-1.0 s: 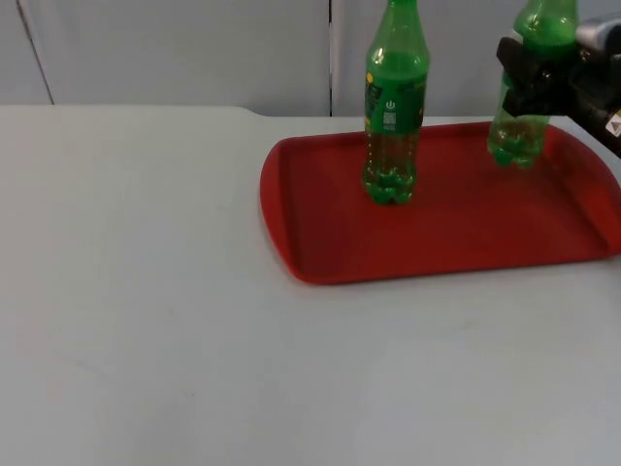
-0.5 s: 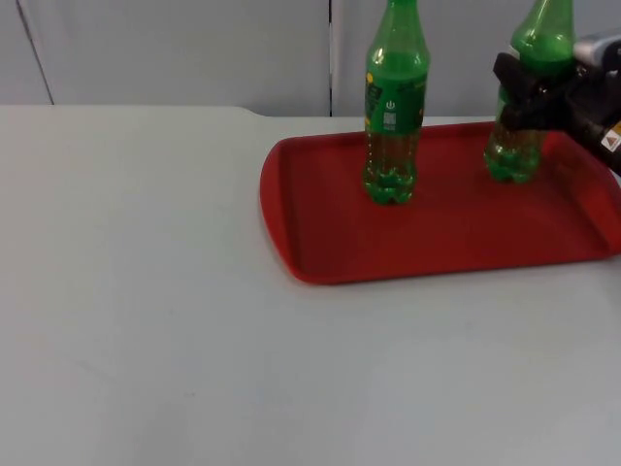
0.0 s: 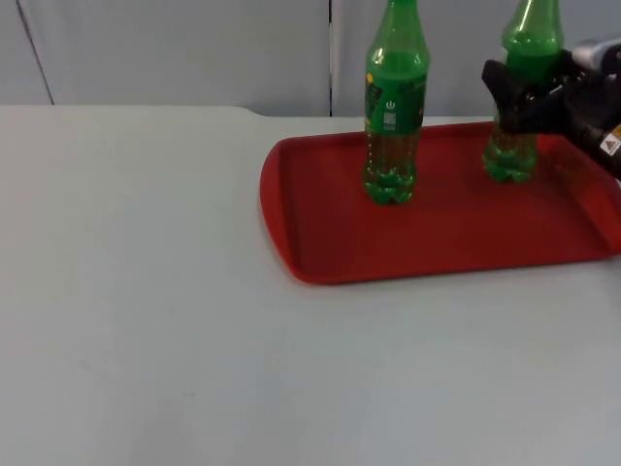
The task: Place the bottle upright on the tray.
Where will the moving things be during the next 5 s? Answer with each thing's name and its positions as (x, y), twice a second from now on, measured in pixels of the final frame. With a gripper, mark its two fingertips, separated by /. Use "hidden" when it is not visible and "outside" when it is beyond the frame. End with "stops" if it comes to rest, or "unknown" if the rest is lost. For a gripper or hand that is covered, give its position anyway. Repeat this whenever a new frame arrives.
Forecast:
black robot gripper: (488, 67)/(555, 52) (480, 70)/(556, 54) (480, 85)/(546, 70) (487, 107)/(528, 94) (493, 128)/(511, 118) (512, 145)/(517, 136) (551, 116)/(552, 103) outside outside outside outside

